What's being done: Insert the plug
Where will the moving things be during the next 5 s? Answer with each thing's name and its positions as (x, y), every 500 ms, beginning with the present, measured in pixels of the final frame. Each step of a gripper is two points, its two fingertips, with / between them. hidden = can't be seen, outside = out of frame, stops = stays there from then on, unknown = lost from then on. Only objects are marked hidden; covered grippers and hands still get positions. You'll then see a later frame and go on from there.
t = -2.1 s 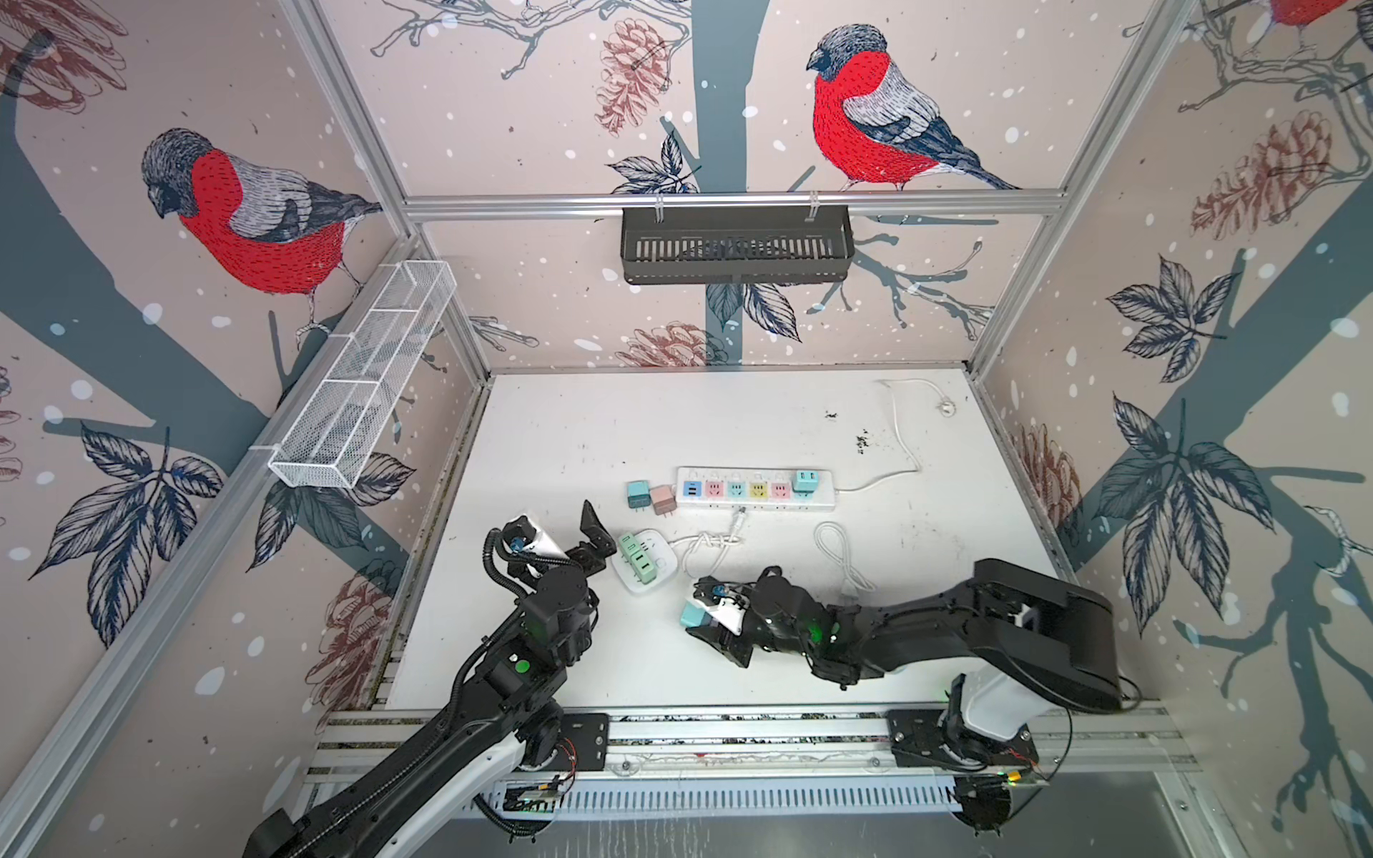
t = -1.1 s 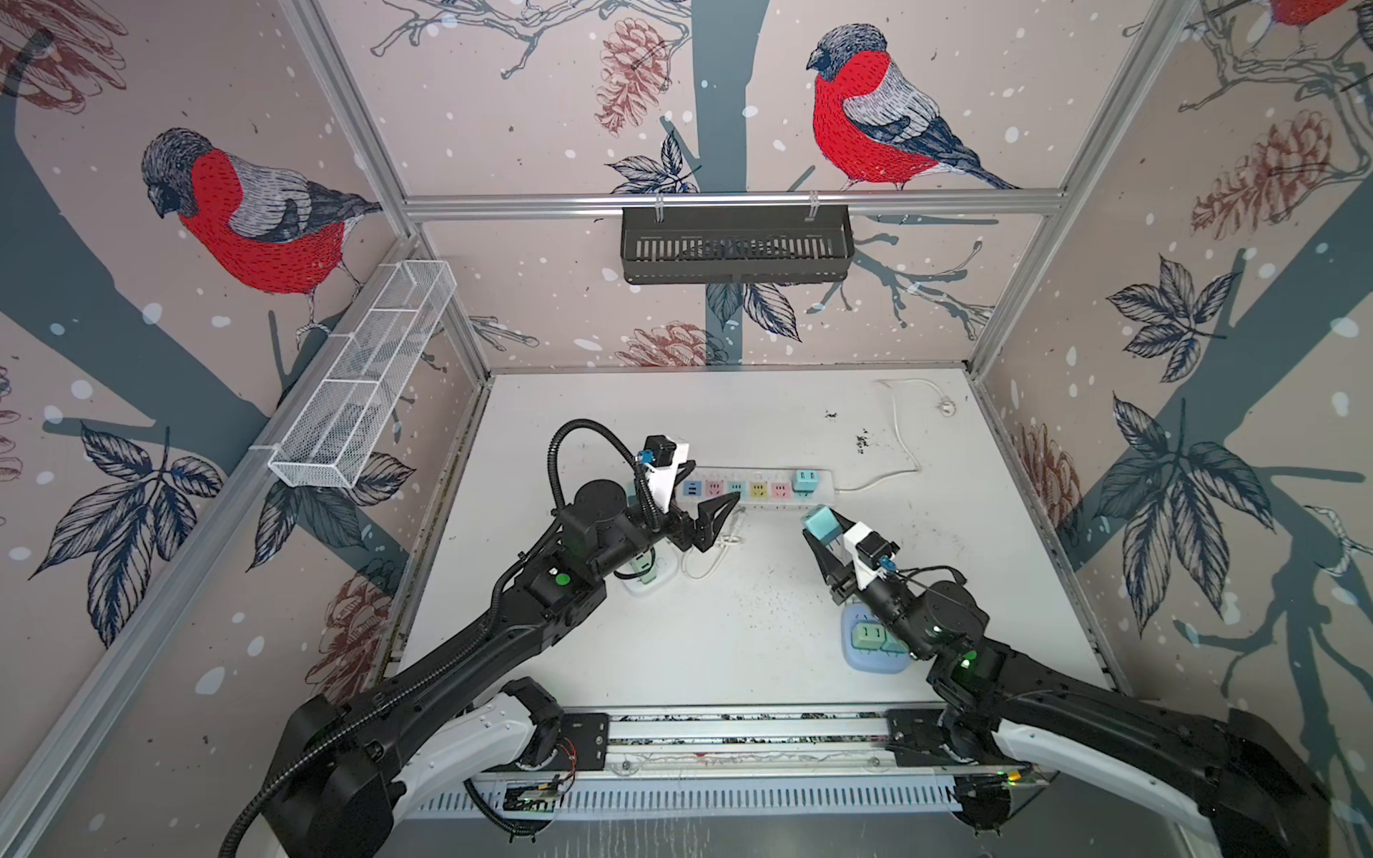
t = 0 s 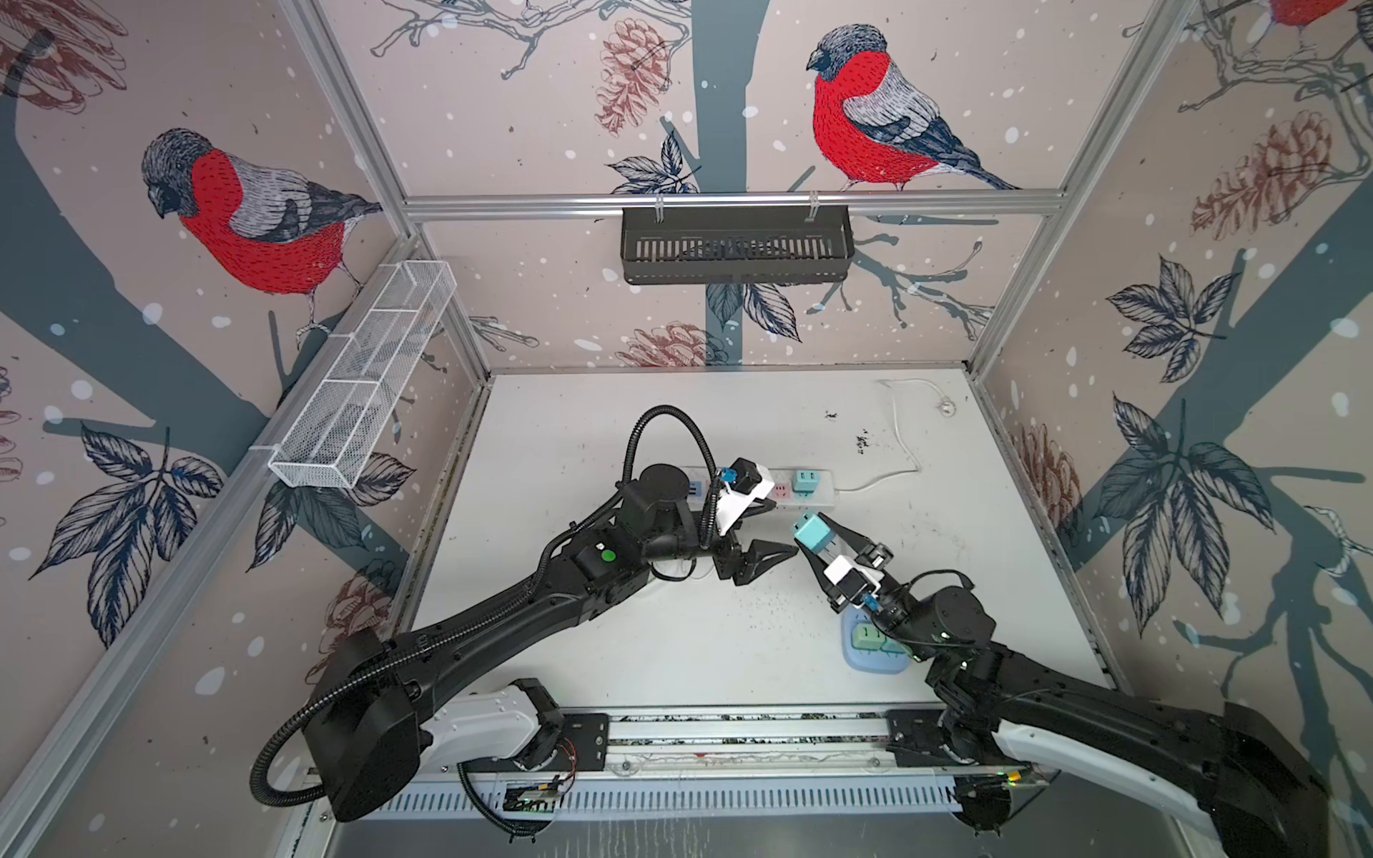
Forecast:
light teal plug: (813, 532) (799, 528) (800, 522) (784, 512) (764, 528) (768, 515) (772, 504) hidden hidden hidden hidden
robot's left gripper: (776, 505)/(797, 550) (791, 516)/(803, 543) (799, 519)/(806, 533) (787, 507)/(796, 522) (764, 522)/(769, 539) (769, 501)/(775, 518) (763, 499)/(768, 515) (769, 493)/(773, 508) (777, 478)/(780, 493) (781, 471)/(783, 485) (786, 472)/(788, 486)
robot's right gripper: (797, 538)/(817, 516) (783, 538)/(803, 515) (782, 533)/(802, 511) (790, 545)/(840, 497) (854, 495)/(912, 478) (913, 488)/(964, 501) (929, 498)/(972, 525) stops

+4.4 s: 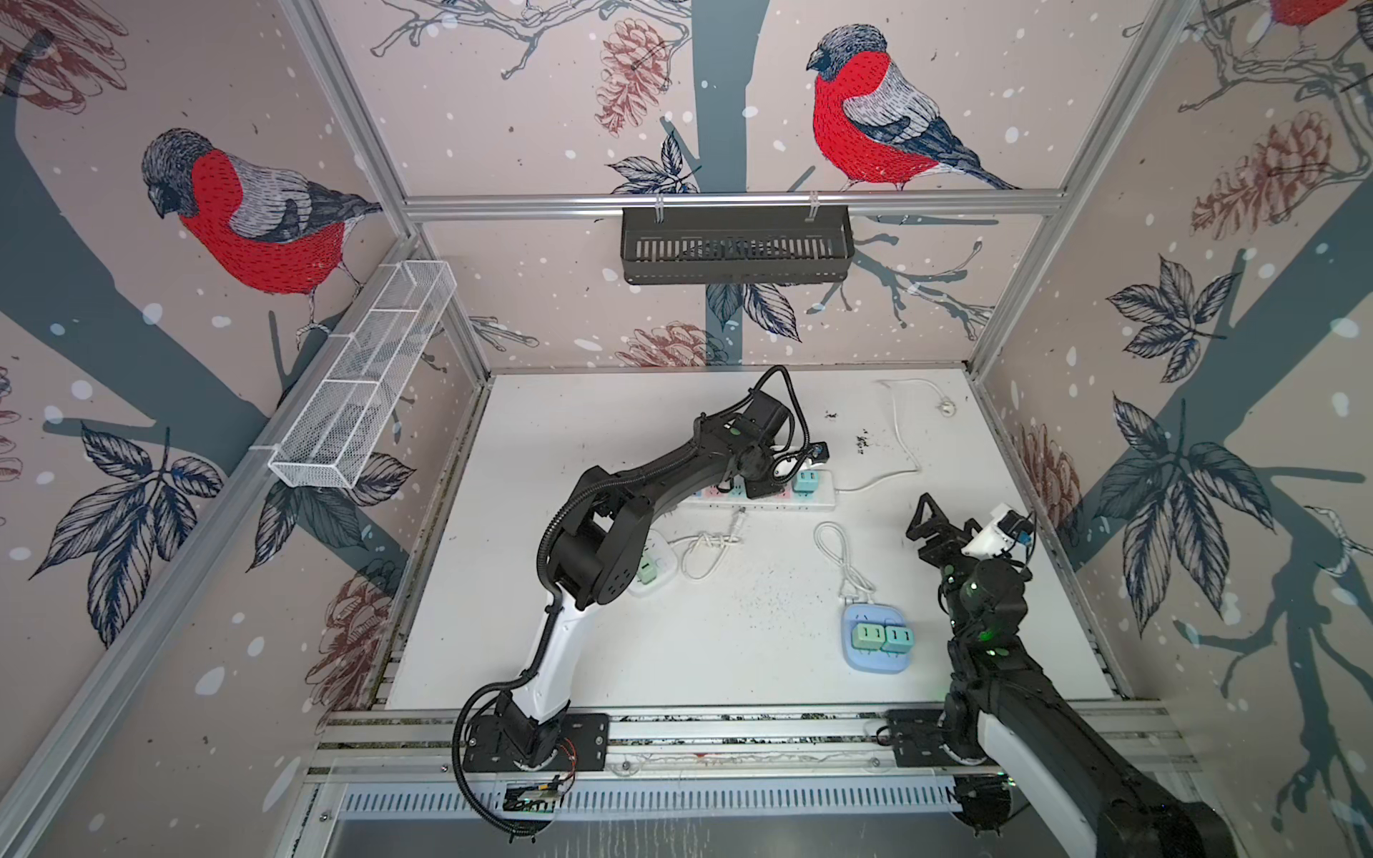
robot's left gripper: (779, 470)/(782, 484) (785, 472)/(787, 486) (785, 472)/(787, 486) (783, 475)/(785, 489) (783, 474)/(785, 487) (771, 457)/(781, 499) (751, 438)/(771, 490) (639, 441)/(692, 461) (534, 512)/(587, 485) (545, 510)/(598, 489) (528, 523)/(580, 496)
robot's right gripper: (926, 496)/(968, 520) (927, 495)/(968, 520) (927, 495)/(969, 520) (927, 495)/(969, 520) (927, 495)/(969, 520) (927, 495)/(969, 520) (936, 499)/(976, 530) (965, 492)/(996, 535) (950, 501)/(990, 534) (805, 470)/(840, 470) (686, 482)/(711, 475)

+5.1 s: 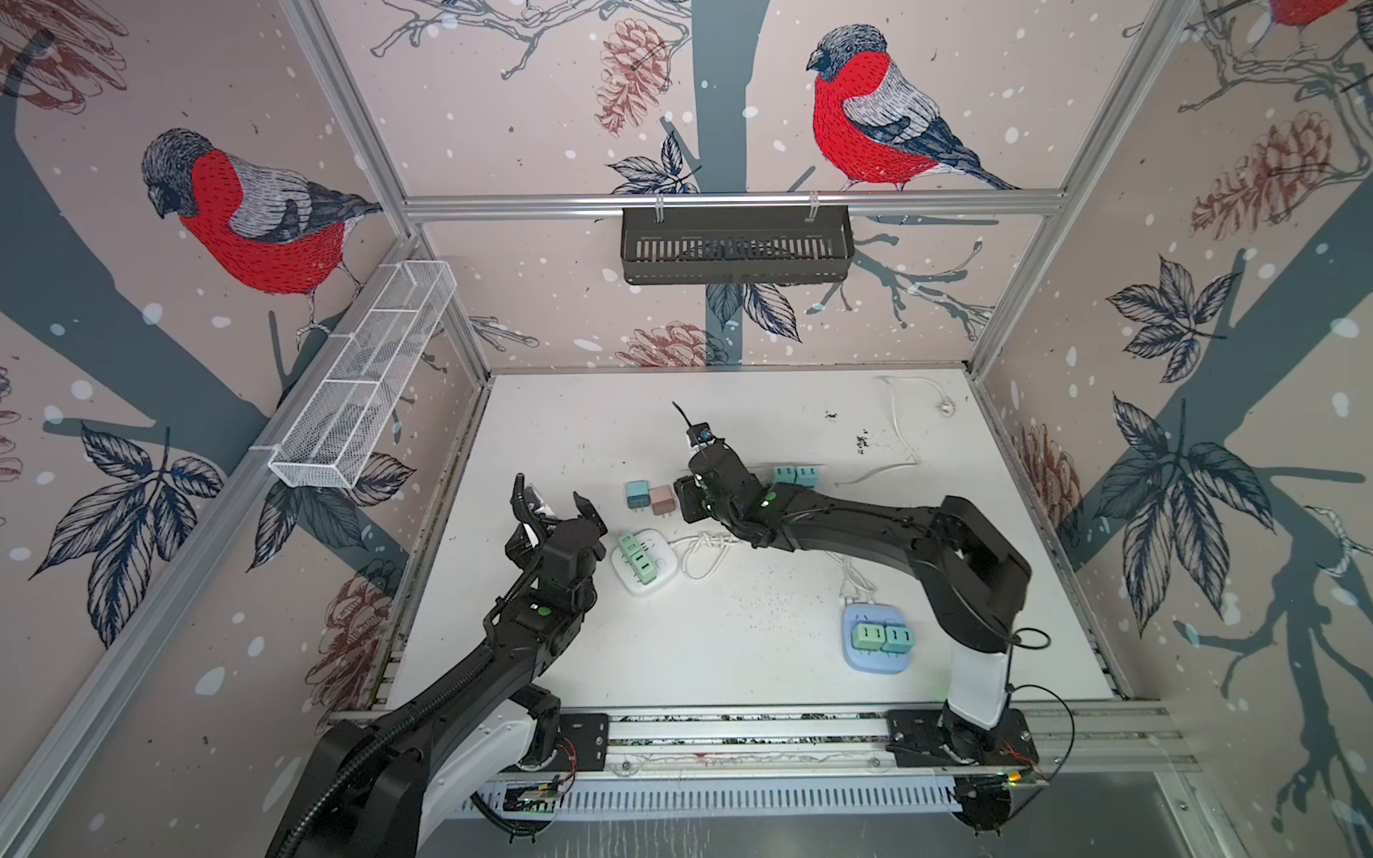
pink plug: (663, 498) hidden hidden hidden hidden hidden (706, 491) (777, 500) (802, 510) (806, 519) (798, 534)
robot's left gripper: (523, 524)/(574, 495) (515, 536)/(564, 503) (514, 536)/(563, 504) (514, 537)/(563, 505) (514, 538)/(563, 506) (514, 538)/(563, 506) (516, 535)/(566, 503) (531, 517)/(582, 490) (591, 483)/(635, 479) (668, 482)/(707, 505) (721, 501)/(750, 540)
robot's right gripper: (674, 485)/(696, 478) (645, 501)/(664, 494) (648, 500)/(668, 492) (647, 506)/(669, 498) (651, 513)/(671, 506) (658, 512)/(678, 503) (695, 502)/(717, 492) (768, 504)/(792, 494) (793, 514)/(817, 502) (792, 524)/(815, 507) (787, 539)/(808, 518)

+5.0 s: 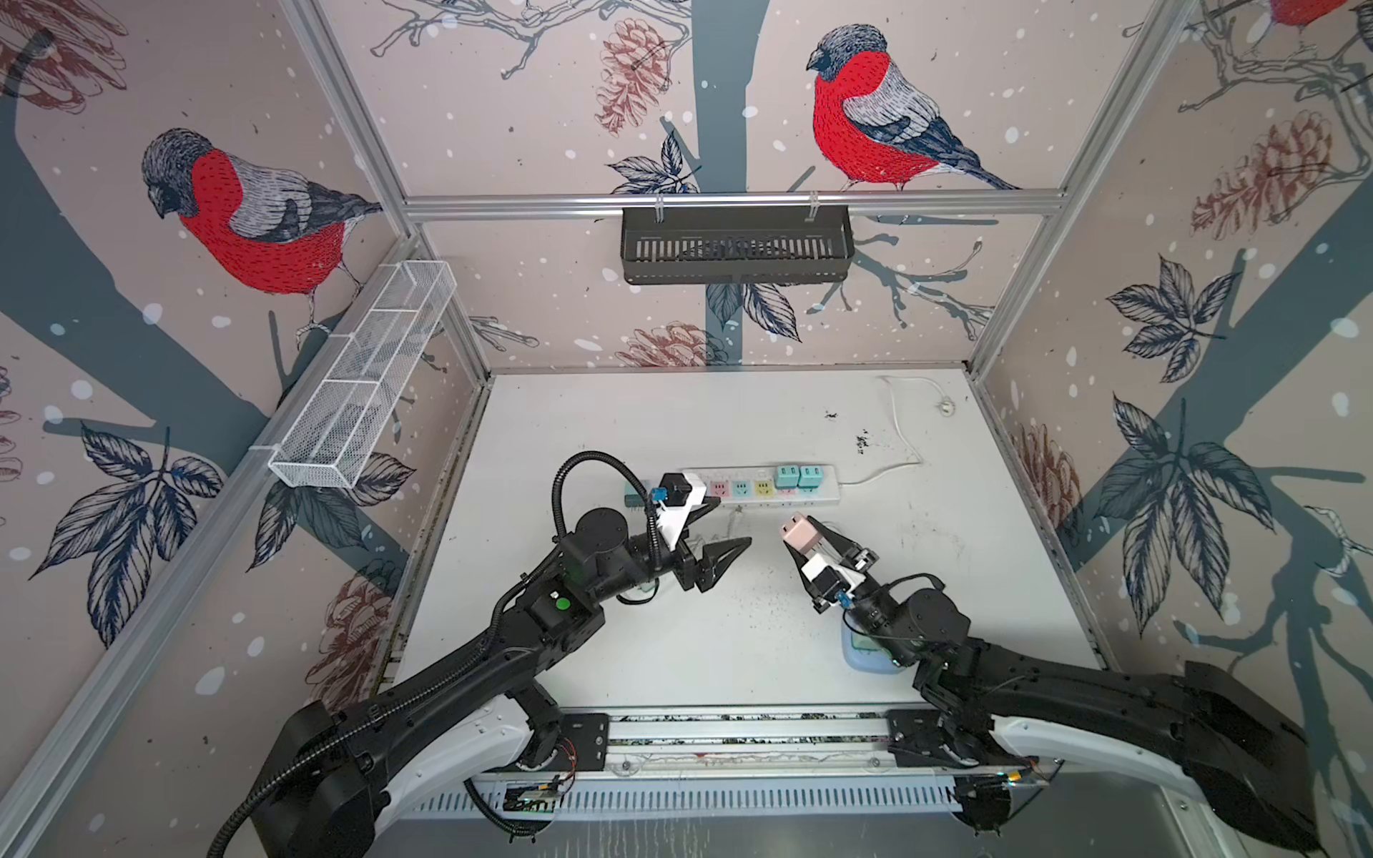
pink plug: (798, 534) (786, 544) (781, 543) (775, 541) (734, 534) (742, 533) (741, 511) (742, 494) (742, 491) hidden hidden
robot's left gripper: (721, 501)/(750, 540) (752, 509)/(776, 550) (783, 539)/(791, 556) (774, 537)/(783, 553) (727, 528)/(737, 545) (734, 518)/(742, 535) (729, 489)/(736, 504) (733, 474)/(739, 490) (735, 476)/(741, 491) (737, 473)/(741, 489) (745, 467)/(748, 482)
robot's right gripper: (787, 539)/(808, 518) (773, 557)/(790, 534) (769, 558)/(786, 535) (767, 558)/(811, 509) (819, 519)/(875, 489) (910, 488)/(965, 499) (913, 487)/(964, 499) (895, 487)/(945, 497) (896, 488)/(946, 497) (908, 488)/(957, 498) (890, 491)/(939, 499)

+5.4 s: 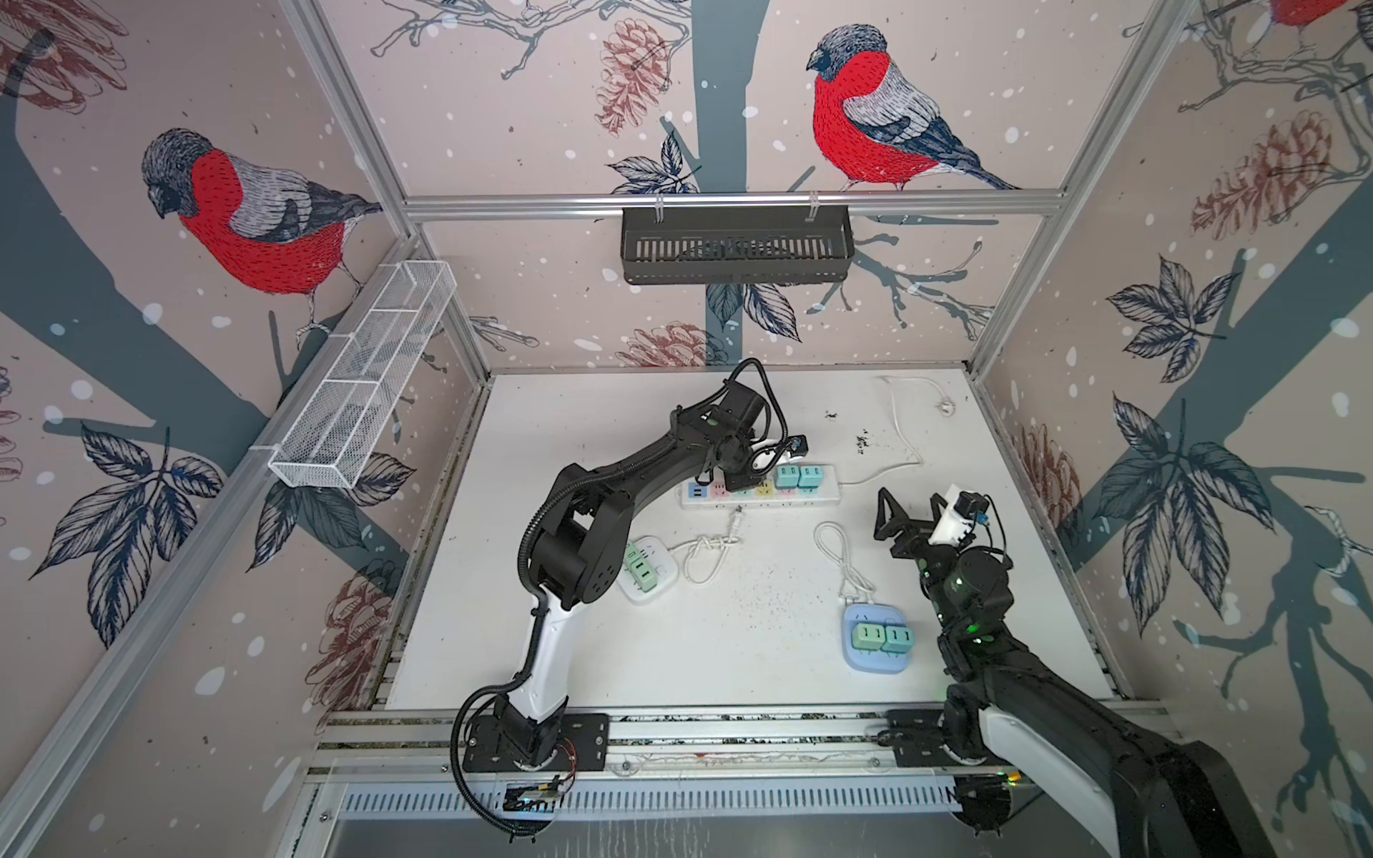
robot's left gripper: (761, 464)/(763, 478) (766, 471)/(767, 485) (766, 474)/(768, 487) (769, 469)/(771, 481) (767, 486)/(769, 499) (765, 481)/(768, 498) (758, 437)/(772, 487) (651, 440)/(701, 469) (530, 503)/(584, 483) (516, 524)/(564, 493) (494, 539)/(532, 498)
robot's right gripper: (882, 491)/(932, 496) (880, 491)/(930, 495) (879, 491)/(929, 495) (879, 491)/(929, 495) (879, 491)/(929, 495) (879, 491)/(929, 495) (887, 490)/(938, 496) (906, 487)/(955, 508) (868, 464)/(913, 477) (706, 452)/(748, 447) (628, 459)/(663, 449)

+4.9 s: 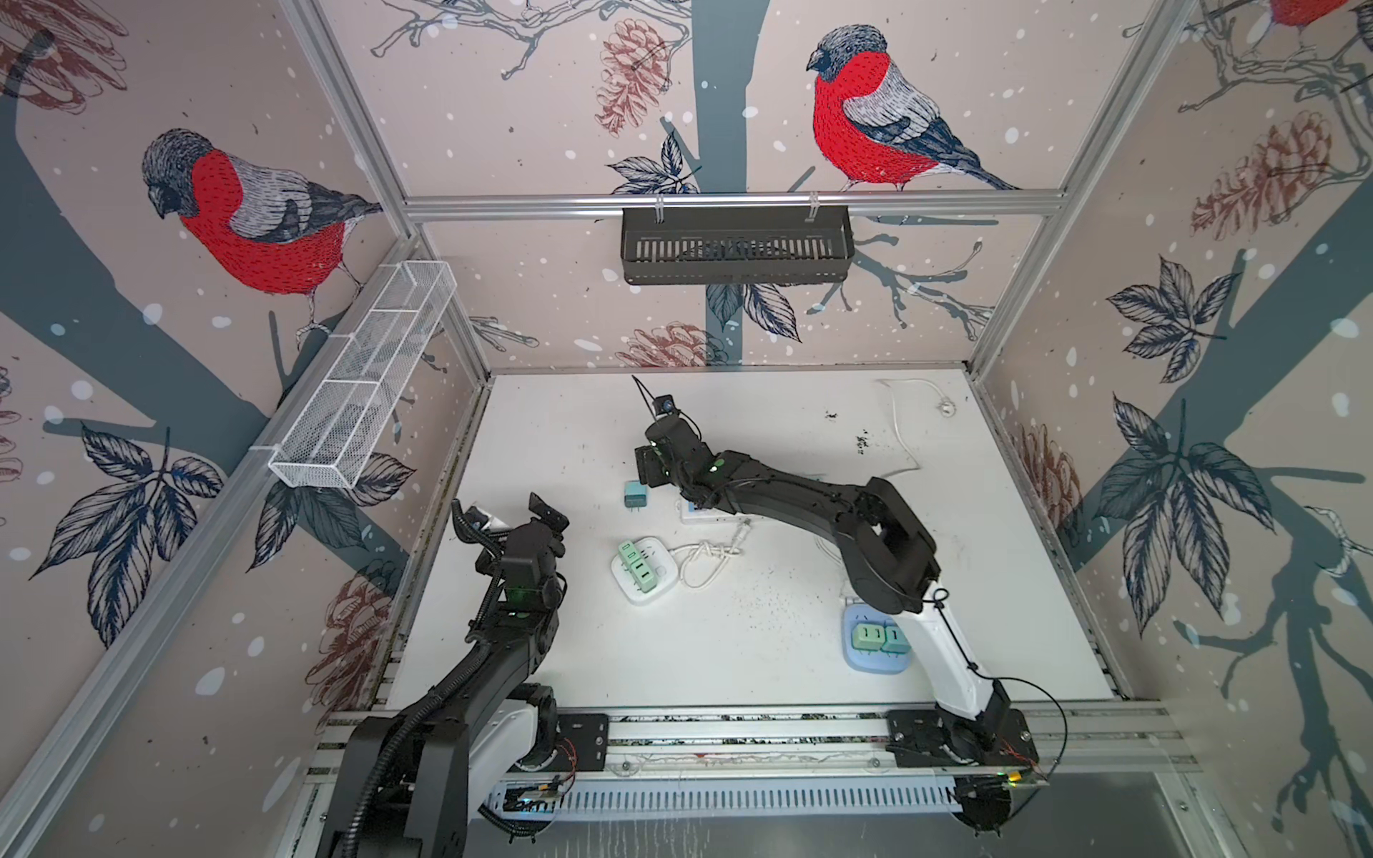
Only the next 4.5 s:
dark teal plug: (635, 493) hidden hidden hidden (641, 485) (740, 489) (806, 505) (840, 529) (798, 558) (783, 562)
robot's left gripper: (495, 535)/(533, 496) (494, 544)/(530, 503) (496, 544)/(531, 503) (498, 543)/(535, 503) (505, 537)/(542, 500) (519, 520)/(561, 491) (566, 484)/(607, 480) (664, 481)/(698, 508) (736, 512)/(757, 555) (764, 530)/(777, 571)
robot's right gripper: (636, 454)/(672, 445) (615, 488)/(649, 476) (620, 494)/(648, 484) (622, 495)/(642, 487) (631, 472)/(653, 461) (727, 482)/(751, 470) (797, 494)/(822, 484) (821, 525)/(844, 510) (779, 561)/(796, 537) (761, 565)/(775, 541)

